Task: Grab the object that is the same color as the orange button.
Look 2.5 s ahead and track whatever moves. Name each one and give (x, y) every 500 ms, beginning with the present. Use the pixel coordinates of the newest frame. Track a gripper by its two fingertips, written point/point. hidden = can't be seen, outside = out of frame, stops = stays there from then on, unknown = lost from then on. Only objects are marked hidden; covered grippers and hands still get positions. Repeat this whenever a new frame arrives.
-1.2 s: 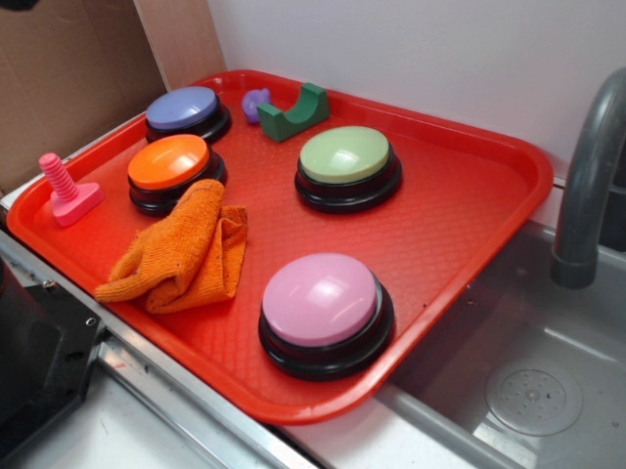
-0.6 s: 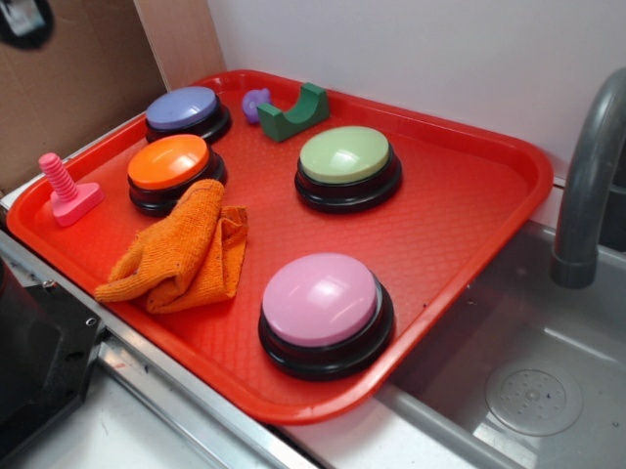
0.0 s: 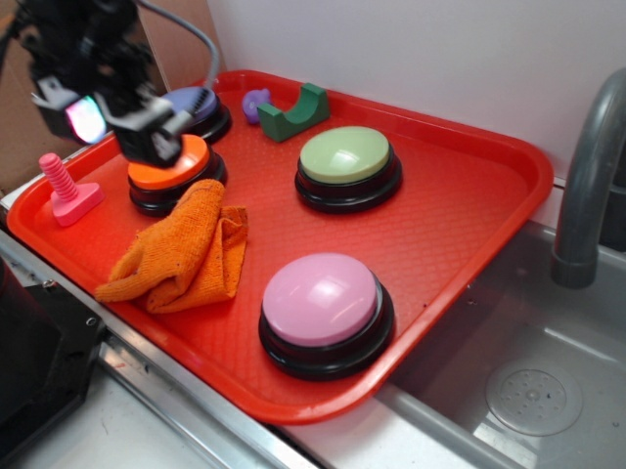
orange cloth: (182, 254) (182, 256) (182, 264) (165, 230) (136, 167) (112, 117)
robot's right gripper: (105, 156)/(166, 173) (172, 249)/(235, 264) (186, 265)/(237, 278) (187, 261)/(221, 272) (182, 221)/(203, 228) (128, 96)/(148, 99)

